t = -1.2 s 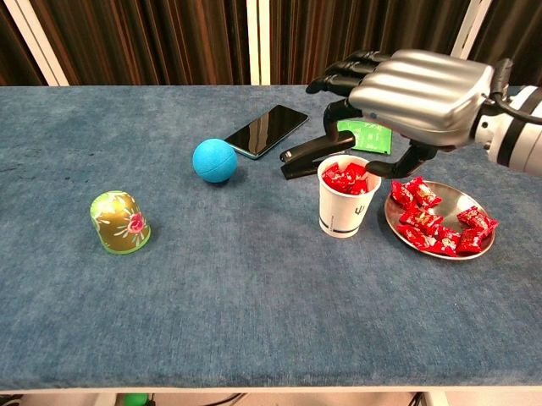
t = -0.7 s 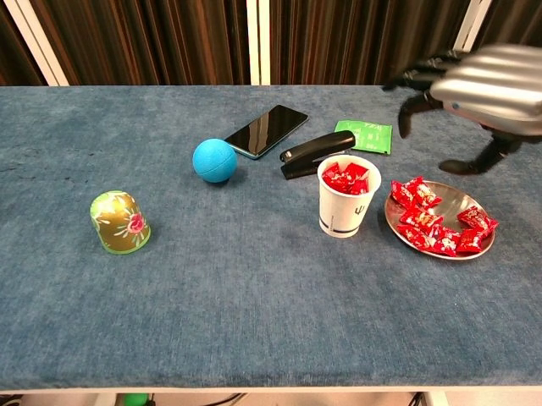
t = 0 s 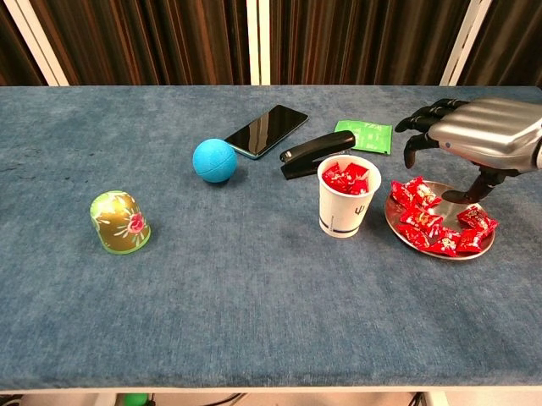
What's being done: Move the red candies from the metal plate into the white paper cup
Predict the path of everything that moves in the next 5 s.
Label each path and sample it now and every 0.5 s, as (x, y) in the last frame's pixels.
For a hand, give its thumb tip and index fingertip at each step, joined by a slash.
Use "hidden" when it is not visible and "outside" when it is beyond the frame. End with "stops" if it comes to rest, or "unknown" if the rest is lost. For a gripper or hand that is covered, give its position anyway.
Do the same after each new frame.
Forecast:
red wrapped candy: (423, 193) (423, 194) (425, 195) (428, 199) (430, 202) (432, 204) (437, 205) (439, 191) (411, 138) (361, 154) (347, 171)
silver and black robot hand: (445, 195)/(409, 165) (445, 203)/(416, 178) (449, 206)/(420, 182) (453, 209)/(425, 185) (452, 211)/(425, 188) (446, 214)/(421, 194) (446, 214)/(428, 197) (444, 200)/(432, 184) (415, 149)/(403, 130) (366, 164)/(352, 145) (357, 170)/(323, 143)

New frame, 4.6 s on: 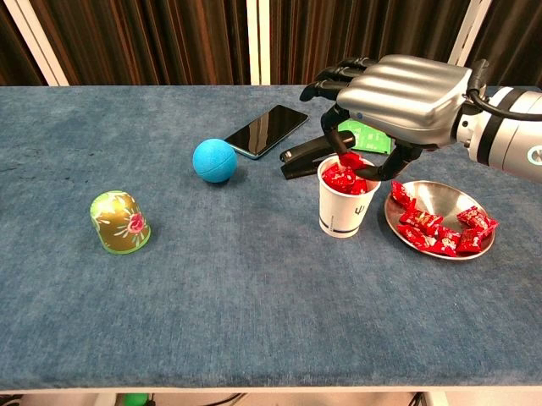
red wrapped candy: (351, 162) (346, 173) (343, 177) stops
red wrapped candy: (478, 221) (478, 221) (478, 221) (477, 221) (477, 220) (476, 218) (476, 216) (478, 215) (474, 204) (432, 146) (374, 155)
silver and black robot hand: (357, 172)/(343, 153) (357, 169)/(318, 140) (455, 151)/(426, 124) (500, 200)/(471, 173) (489, 223)/(455, 197) (486, 230)/(454, 204) (486, 230)/(464, 207) (485, 228)/(468, 209) (478, 215)/(465, 197) (434, 158)/(423, 139) (379, 168)/(365, 147)

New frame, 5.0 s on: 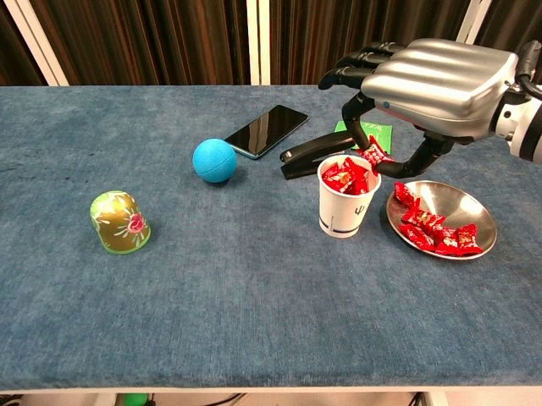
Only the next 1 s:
red wrapped candy: (374, 155) (356, 162) (350, 169)
silver and black robot hand: (379, 168)/(365, 147) (362, 173)/(344, 151) (358, 180)/(334, 156)

